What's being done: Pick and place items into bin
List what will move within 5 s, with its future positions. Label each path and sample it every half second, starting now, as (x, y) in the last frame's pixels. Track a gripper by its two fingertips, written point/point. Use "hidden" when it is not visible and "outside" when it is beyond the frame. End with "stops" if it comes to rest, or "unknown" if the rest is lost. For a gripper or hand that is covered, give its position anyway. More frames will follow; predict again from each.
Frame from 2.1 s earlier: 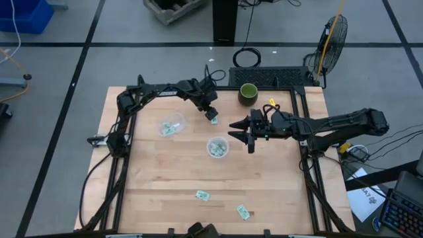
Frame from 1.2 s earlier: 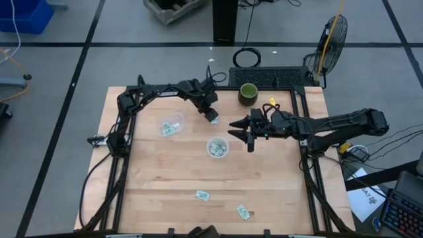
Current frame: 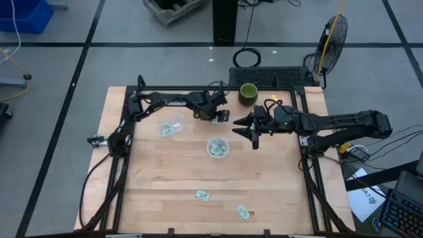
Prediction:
mint green ticket: (215, 118) (215, 118) (215, 118) (215, 118) hidden hidden hidden (168, 128) stops
robot's left gripper: (211, 118)/(220, 119) (210, 121)/(218, 122) (212, 122)/(215, 123) (213, 123)/(214, 124) (188, 122)/(189, 122) (166, 127)/(167, 128) (165, 127)/(169, 129) (189, 130)/(193, 132) (209, 140)/(215, 144) (210, 153)/(213, 158) (209, 152)/(212, 157)
robot's right gripper: (233, 129)/(234, 123) (236, 130)/(237, 124) (236, 130)/(237, 124) (236, 130)/(237, 124) (236, 130)/(237, 123) (236, 128)/(237, 121) (237, 136)/(238, 129) (247, 184)/(244, 178) (244, 202)/(240, 195) (240, 210)/(241, 207) (240, 222)/(238, 215)

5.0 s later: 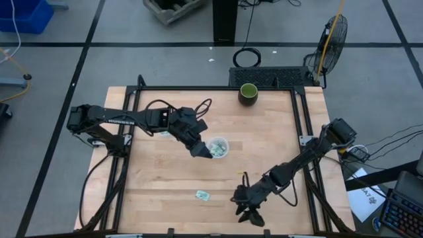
mint green ticket: (243, 212) hidden hidden hidden hidden hidden hidden hidden (217, 147) stops
robot's right gripper: (239, 223)/(237, 217) (242, 217)/(237, 206) (245, 215)/(241, 205) (240, 206)/(240, 203) (225, 179)/(225, 178) (216, 149)/(216, 148) (211, 147)/(213, 141) (212, 151)/(215, 142) (211, 154)/(215, 145) (211, 154)/(217, 147) (211, 154)/(219, 149)

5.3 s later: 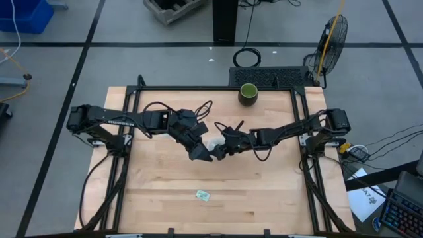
mint green ticket: (215, 147) (215, 147) (215, 147) (215, 147) (213, 145) (207, 138) (202, 138) stops
clear plastic cup: (217, 147) (217, 147) (217, 147) (217, 147) (216, 144) (207, 137) (202, 136) stops
robot's left gripper: (210, 154)/(212, 160) (210, 154)/(212, 160) (210, 154)/(212, 160) (210, 154)/(212, 160) (211, 154)/(212, 160) (211, 154)/(212, 160) (210, 154)/(212, 160) (196, 148)/(197, 155) (191, 133)/(194, 140) (192, 132)/(194, 139) (192, 128)/(194, 135)
robot's right gripper: (209, 152)/(217, 148) (210, 152)/(221, 148) (209, 153)/(219, 148) (213, 155)/(223, 152) (210, 151)/(220, 149) (212, 145)/(221, 143) (214, 142)/(224, 137) (209, 137)/(215, 130) (207, 123)/(212, 119) (206, 125)/(213, 117) (201, 146)/(208, 131)

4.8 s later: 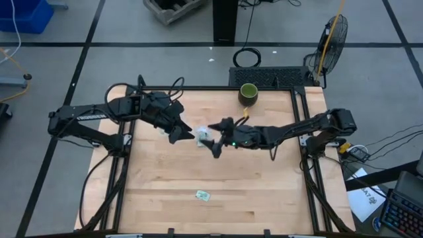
mint green ticket: (202, 138) (202, 138) (202, 138) (202, 138) (202, 139) (201, 140) (200, 149) (201, 161) stops
clear plastic cup: (204, 136) (204, 136) (204, 136) (204, 136) (203, 136) (203, 137) (201, 146) (200, 158) (199, 160) stops
robot's right gripper: (200, 139)/(209, 126) (206, 139)/(211, 127) (205, 137)/(210, 126) (204, 135)/(209, 124) (204, 135)/(208, 125) (204, 133)/(207, 128) (205, 139)/(207, 137) (203, 150)/(205, 148) (202, 142)/(205, 138) (217, 139)/(219, 133) (208, 180)/(209, 172)

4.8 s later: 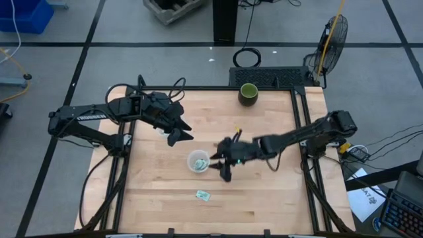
mint green ticket: (203, 196) (203, 196) (203, 195) (202, 194) (202, 193) (200, 182) (198, 165) stops
robot's left gripper: (191, 130)/(193, 138) (191, 130)/(193, 139) (189, 136)/(191, 144) (190, 136)/(192, 145) (190, 135)/(192, 144) (190, 135)/(192, 144) (190, 135)/(192, 144) (190, 134)/(192, 143) (171, 139)/(165, 152) (163, 140)/(159, 151) (162, 139)/(157, 152)
robot's right gripper: (209, 165)/(210, 158) (203, 195)/(204, 187) (205, 201)/(205, 191) (207, 196)/(208, 188) (208, 194)/(208, 192) (200, 180)/(200, 180) (201, 166)/(202, 165) (197, 163)/(200, 156) (217, 151)/(220, 143) (246, 140)/(247, 133) (264, 138)/(263, 131)

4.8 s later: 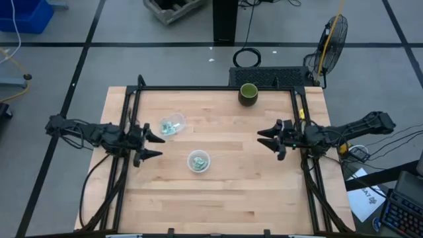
robot's left gripper: (165, 142)/(162, 153) (157, 131)/(154, 144) (157, 123)/(158, 134) stops
robot's right gripper: (258, 139)/(258, 133) (267, 139)/(267, 132) (263, 148)/(263, 141) stops

